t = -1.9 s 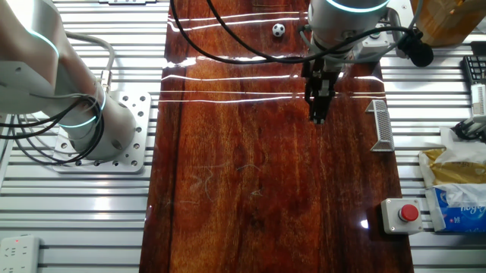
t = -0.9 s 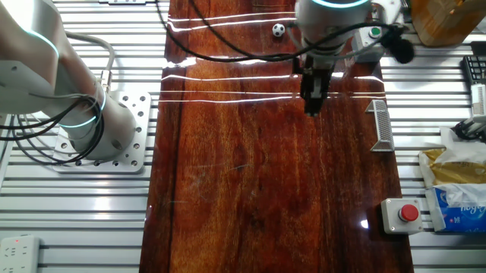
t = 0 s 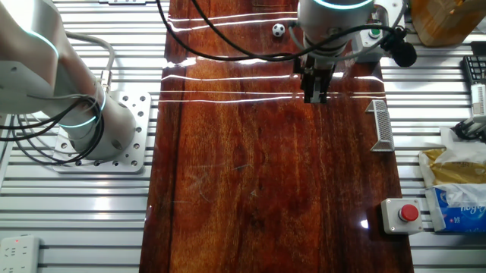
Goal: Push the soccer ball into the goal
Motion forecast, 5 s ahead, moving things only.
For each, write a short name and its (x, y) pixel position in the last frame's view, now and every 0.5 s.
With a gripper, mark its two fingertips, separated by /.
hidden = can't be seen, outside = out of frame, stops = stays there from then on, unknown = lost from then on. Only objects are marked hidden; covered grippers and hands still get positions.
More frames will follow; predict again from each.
gripper: (309, 99)/(309, 99) (309, 99)/(309, 99) (308, 85)/(308, 85) (302, 57)/(302, 57) stops

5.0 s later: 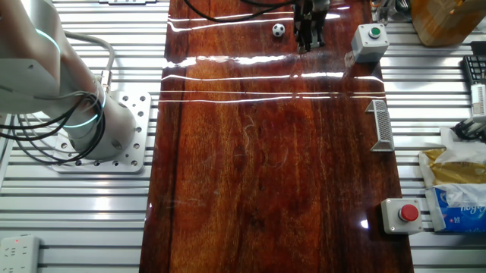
small soccer ball: (279, 30) (279, 30) (279, 30) (279, 30) (279, 30) (279, 30) (279, 31) (280, 32) (282, 33) (282, 34) (285, 38)
gripper: (302, 54)/(302, 54) (297, 52)/(297, 52) (281, 29)/(281, 29) (268, 13)/(268, 13) (265, 14)/(265, 14) (269, 19)/(269, 19) (270, 27)/(270, 27) (273, 30)/(273, 30) (275, 30)/(275, 30) (280, 29)/(280, 29) (280, 33)/(280, 33)

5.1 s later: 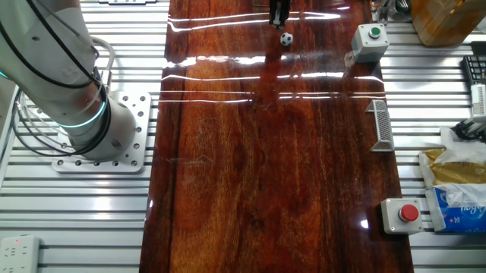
small soccer ball: (286, 39) (290, 42) (293, 46) (300, 53) (305, 60) (311, 61) (314, 61) stops
gripper: (280, 34)/(280, 34) (283, 38)/(283, 38) (288, 43)/(288, 43) (291, 51)/(291, 51) (298, 53)/(298, 53) (299, 59)/(299, 59) (301, 64)/(301, 64) (296, 66)/(296, 66) stops

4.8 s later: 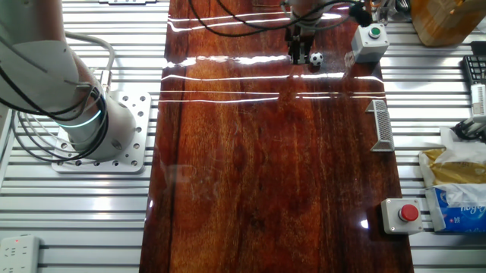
gripper: (295, 66)/(295, 66) (295, 66)/(295, 66) (294, 66)/(294, 66) (294, 67)/(294, 67) (294, 68)/(294, 68) (296, 56)/(296, 56) (300, 53)/(300, 53) (305, 56)/(305, 56) (307, 60)/(307, 60) (308, 52)/(308, 52) (303, 39)/(303, 39)

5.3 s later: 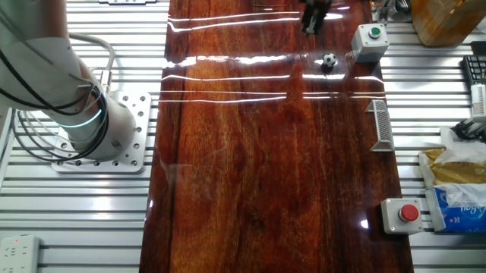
gripper: (306, 41)/(306, 41) (314, 53)/(314, 53) (314, 56)/(314, 56) (315, 60)/(315, 60) stops

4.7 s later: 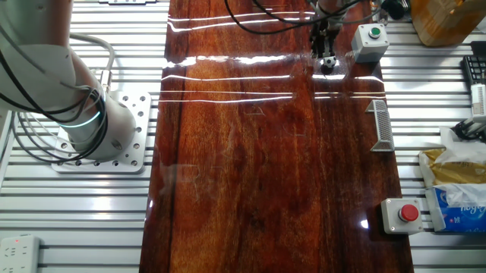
gripper: (315, 60)/(315, 60) (315, 60)/(315, 60) (318, 59)/(318, 59) (318, 58)/(318, 58) (326, 55)/(326, 55) (337, 49)/(337, 49) (335, 49)/(335, 49) (334, 49)/(334, 49) (330, 51)/(330, 51) (325, 56)/(325, 56) (324, 57)/(324, 57)

